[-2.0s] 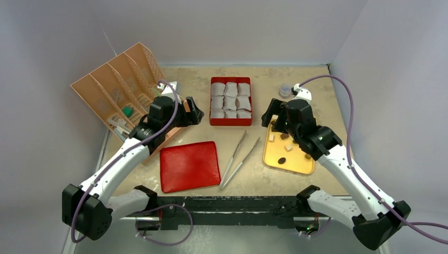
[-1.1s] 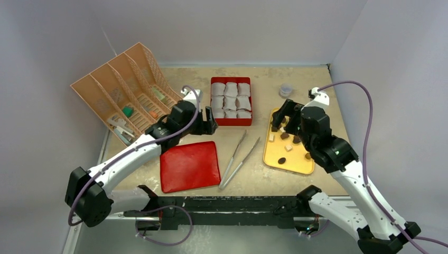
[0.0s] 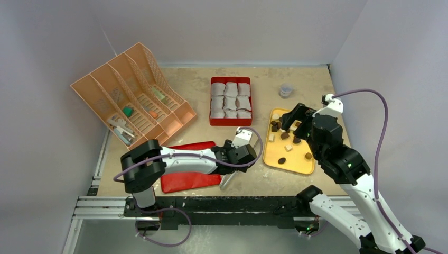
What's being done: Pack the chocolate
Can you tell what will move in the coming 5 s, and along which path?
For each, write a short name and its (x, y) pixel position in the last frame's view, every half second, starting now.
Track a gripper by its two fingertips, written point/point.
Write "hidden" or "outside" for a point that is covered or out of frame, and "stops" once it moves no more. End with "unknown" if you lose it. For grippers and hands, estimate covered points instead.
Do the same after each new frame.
metal tongs: (237, 160) (238, 160) (239, 161) (239, 161) (240, 162) (240, 160) (241, 152) (242, 147) (255, 158) (266, 169) (266, 169)
robot's left gripper: (230, 157)/(243, 162) (231, 160)/(242, 164) (231, 161)/(242, 165) (231, 161)/(243, 166) (234, 163)/(243, 167) (234, 163)/(242, 167) (236, 153)/(245, 158) (238, 149)/(246, 155) (254, 157)/(261, 163) (261, 167)/(267, 174) (261, 168)/(267, 175)
robot's right gripper: (285, 115)/(306, 122) (285, 115)/(307, 122) (285, 115)/(307, 122) (286, 117)/(308, 124) (286, 118)/(308, 125) (282, 121)/(302, 128) (272, 125)/(277, 126) (274, 121)/(287, 125) (296, 116)/(312, 122) (299, 117)/(316, 124) (299, 117)/(316, 124)

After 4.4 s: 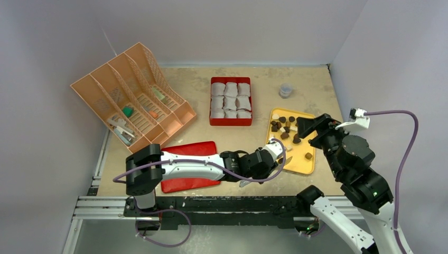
metal tongs: (266, 169) (266, 169) (266, 170) (265, 169) (262, 162) (254, 148) (229, 112) (217, 94) stops
robot's left gripper: (261, 167)/(267, 173) (261, 168)/(267, 175) (261, 169)/(267, 175) (262, 169)/(267, 175) (261, 167)/(266, 172) (251, 149)/(257, 152) (227, 117)/(233, 119) (208, 93)/(214, 94) stops
robot's right gripper: (299, 117)/(316, 124) (299, 117)/(316, 124) (298, 118)/(315, 125) (297, 119)/(314, 125) (295, 119)/(314, 126) (288, 125)/(307, 132) (284, 126)/(302, 132) (279, 126)/(299, 132) (280, 125)/(300, 131) (283, 123)/(303, 129) (283, 124)/(304, 129)

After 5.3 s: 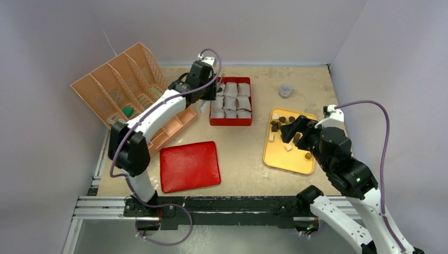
metal tongs: (212, 90) (231, 113) (248, 135) (259, 147) (260, 149) (260, 150) (260, 149) (256, 138) (239, 116) (226, 99) (226, 96)
robot's left gripper: (208, 94)/(215, 95) (232, 119)/(238, 122) (247, 137)/(253, 139) (254, 149)/(260, 152) (255, 151)/(261, 154) (256, 150)/(262, 153) (256, 150)/(262, 153) (255, 141)/(261, 143) (234, 118)/(240, 119) (219, 101)/(225, 101) (223, 97)/(228, 97)
robot's right gripper: (282, 126)/(303, 131) (288, 125)/(309, 131) (298, 122)/(320, 130) (302, 124)/(324, 132) (303, 124)/(325, 132) (303, 125)/(325, 133) (300, 126)/(322, 133) (300, 126)/(321, 133) (297, 126)/(319, 133) stops

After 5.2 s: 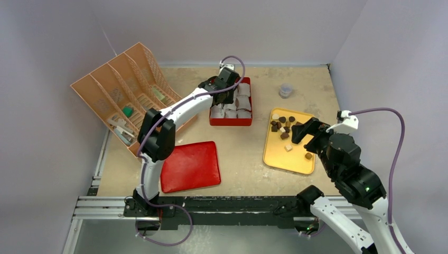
metal tongs: (227, 97) (227, 98) (229, 97) (237, 98) (254, 127) (265, 141) (268, 151) (270, 155) (270, 156) (269, 155) (265, 148)
robot's left gripper: (223, 99)/(228, 99) (223, 100)/(229, 100) (223, 99)/(230, 100) (237, 104)/(243, 105) (252, 128)/(258, 131) (264, 142)/(270, 146) (265, 154)/(270, 159) (265, 153)/(271, 159) (267, 156)/(272, 161) (265, 154)/(270, 159) (262, 152)/(267, 157)
robot's right gripper: (294, 125)/(315, 132) (294, 126)/(315, 132) (293, 126)/(314, 133) (294, 126)/(315, 133) (299, 124)/(320, 132) (301, 124)/(323, 133) stops

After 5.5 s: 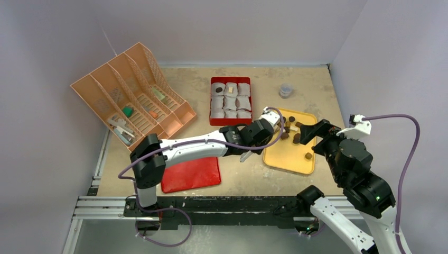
metal tongs: (262, 142) (242, 104) (237, 96) (237, 99) (237, 98) (237, 98) (236, 90) (248, 113) (260, 134) (265, 142) (265, 144)
robot's left gripper: (256, 141)/(262, 144) (236, 104)/(242, 105) (231, 98)/(237, 99) (234, 101)/(240, 102) (234, 100)/(240, 101) (233, 99)/(240, 101) (234, 92)/(241, 94) (254, 114)/(261, 117) (256, 135)/(262, 140) (261, 141)/(266, 146) (262, 143)/(267, 148)

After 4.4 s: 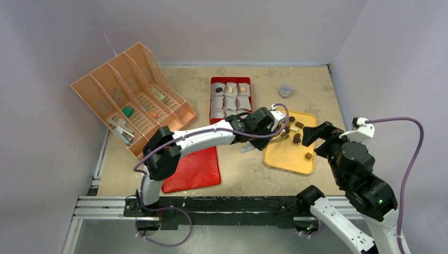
metal tongs: (265, 141) (265, 144) (264, 142) (261, 141) (252, 131) (243, 120) (234, 109) stops
robot's left gripper: (260, 141)/(266, 146) (262, 144)/(267, 148) (261, 145)/(266, 149) (260, 140)/(264, 144) (248, 122)/(254, 124) (230, 112)/(236, 113) stops

